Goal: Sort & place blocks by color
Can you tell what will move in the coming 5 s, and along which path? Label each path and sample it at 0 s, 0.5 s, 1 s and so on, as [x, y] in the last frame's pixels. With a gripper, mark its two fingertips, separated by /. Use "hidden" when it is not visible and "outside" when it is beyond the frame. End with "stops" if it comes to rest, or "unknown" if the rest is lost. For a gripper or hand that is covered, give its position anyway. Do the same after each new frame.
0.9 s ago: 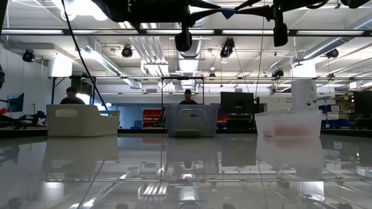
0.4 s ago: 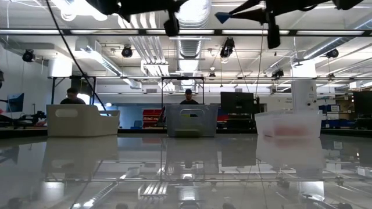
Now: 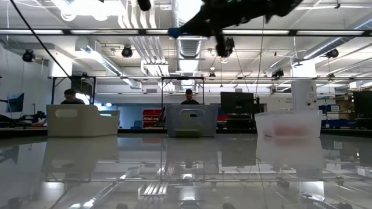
blue block: [175, 33] [124, 66] [101, 96] hidden hidden hidden hidden hidden hidden hidden hidden
robot's left gripper: outside outside outside outside outside outside [97, 10]/[97, 10] [94, 14]/[94, 14] [88, 18]/[88, 18] [89, 23]/[89, 23] [89, 23]/[89, 23]
robot's right gripper: [183, 30]/[183, 30] [134, 61]/[134, 61] [110, 89]/[110, 89] [107, 85]/[112, 88] [110, 35]/[113, 38] [161, 34]/[162, 35] [221, 39]/[222, 40] [261, 33]/[261, 34] [286, 29]/[286, 30] [284, 58]/[284, 59] [284, 61]/[284, 62]

